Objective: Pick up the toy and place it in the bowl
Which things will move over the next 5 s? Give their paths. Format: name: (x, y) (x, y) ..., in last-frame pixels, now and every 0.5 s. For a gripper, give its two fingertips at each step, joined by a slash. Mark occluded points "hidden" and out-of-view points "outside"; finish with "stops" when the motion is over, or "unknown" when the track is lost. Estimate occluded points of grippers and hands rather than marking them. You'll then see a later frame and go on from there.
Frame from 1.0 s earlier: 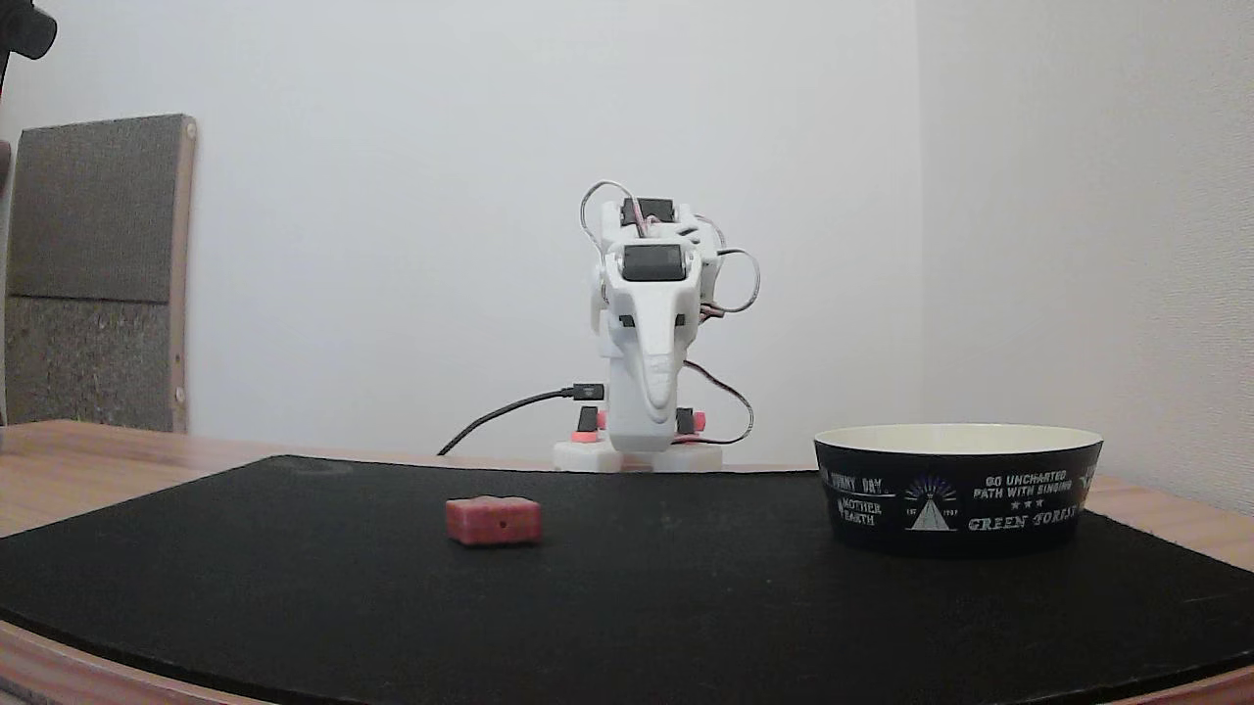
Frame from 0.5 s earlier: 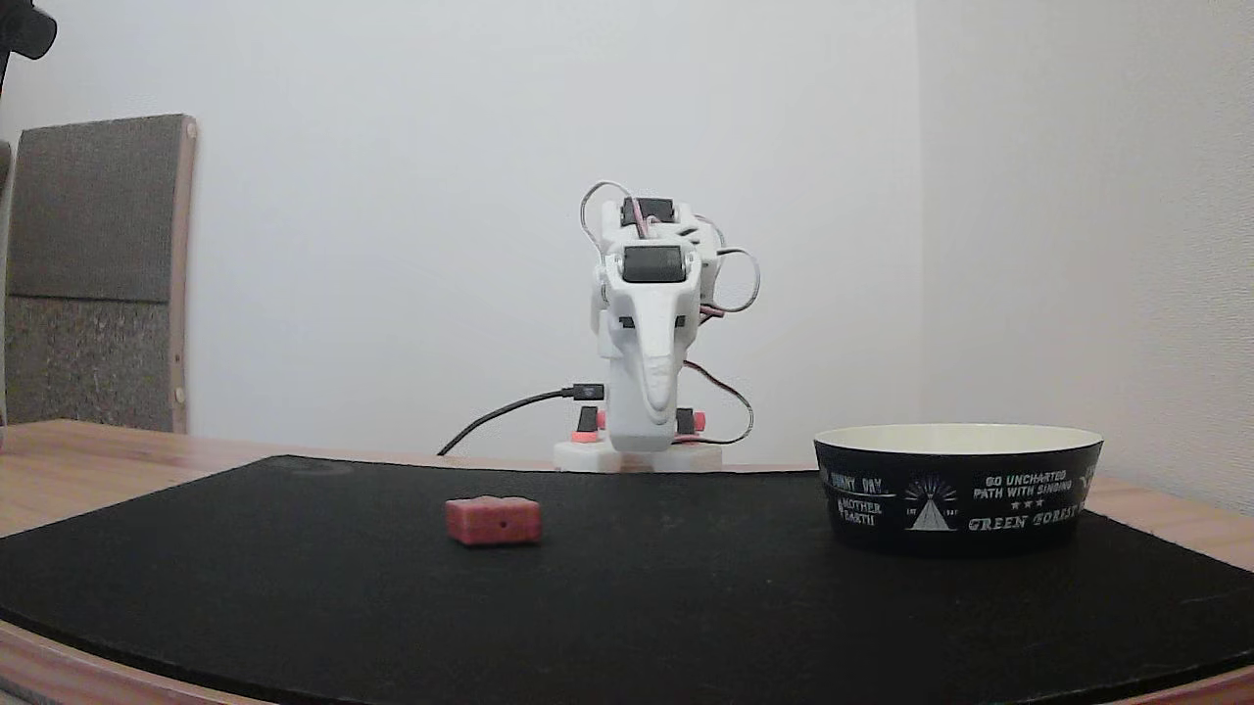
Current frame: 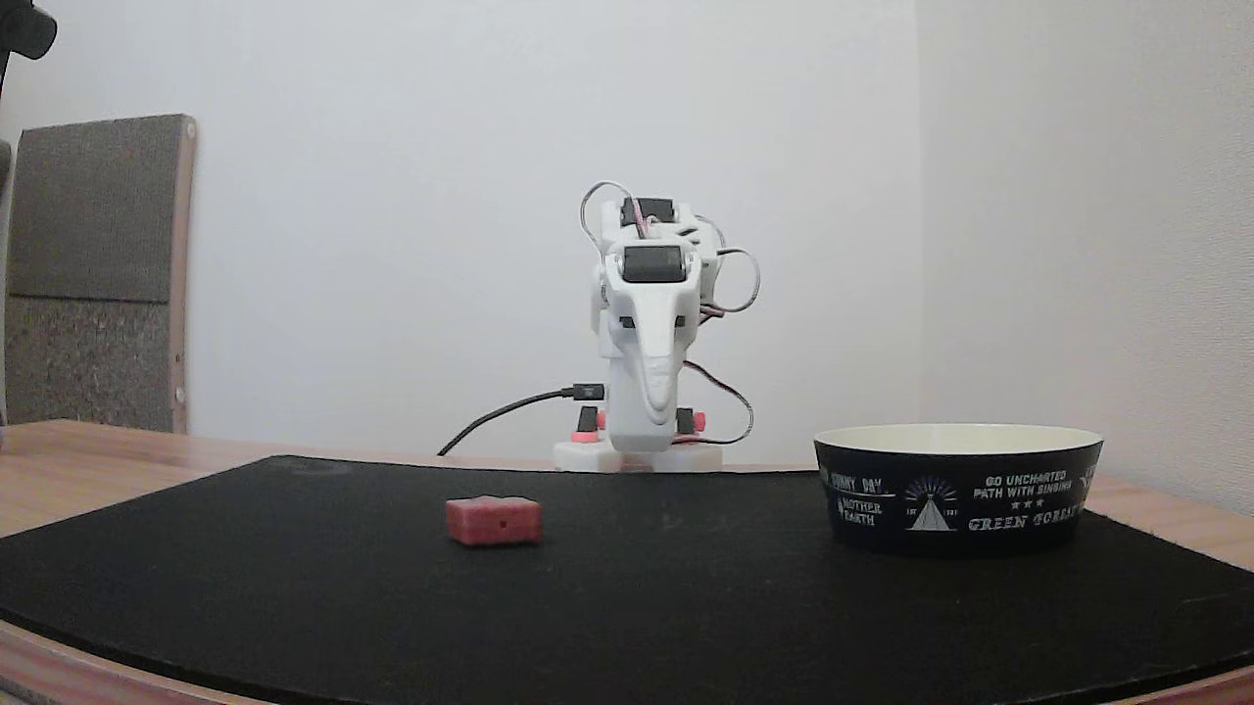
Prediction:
red toy block: (494, 521) (494, 521) (494, 521) (494, 521) (494, 521) (494, 521) (494, 519) (520, 473) (698, 369) (907, 307) hidden
white robot gripper: (658, 413)/(658, 421) (658, 413)/(658, 421) (653, 302)/(648, 410) (577, 281)/(563, 371) (413, 381)/(403, 420) (464, 502)/(444, 504) (480, 531)/(466, 521) (491, 496)/(489, 486) (676, 380)/(662, 397) (874, 300)/(839, 346) (781, 305)/(763, 345)

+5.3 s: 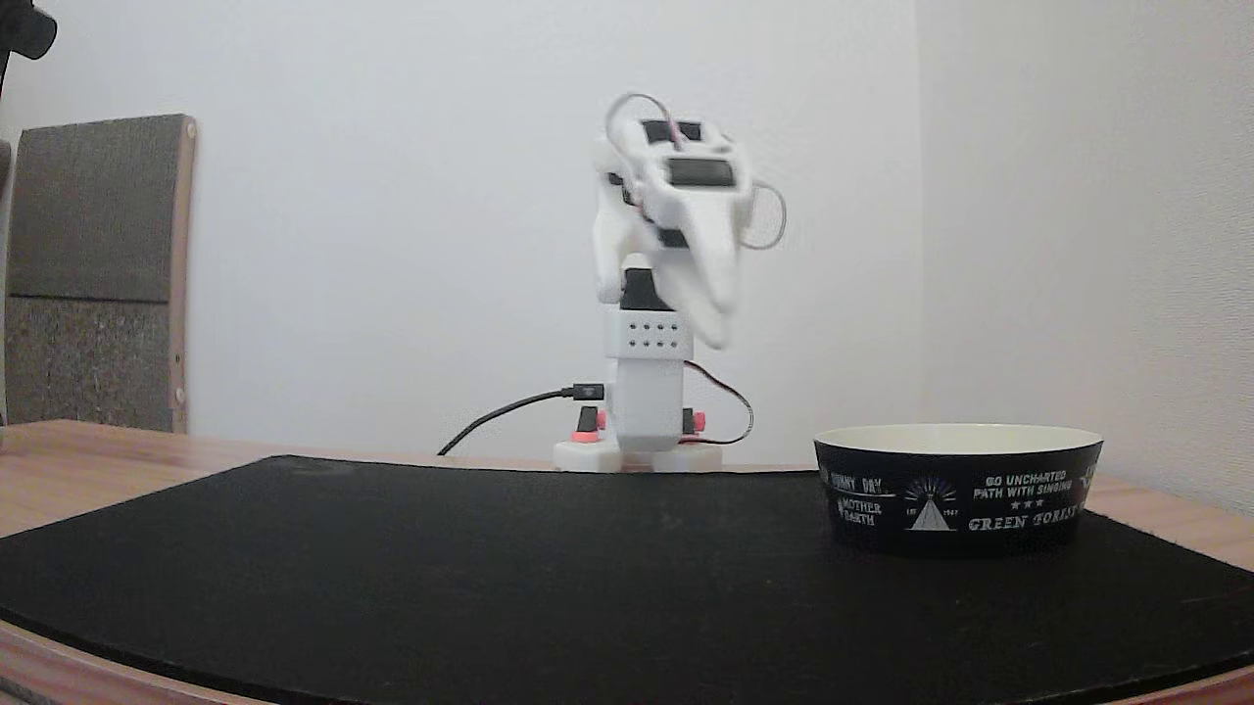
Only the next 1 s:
white robot gripper: (725, 307)/(717, 345) (663, 407)/(663, 415) (652, 418)/(652, 426)

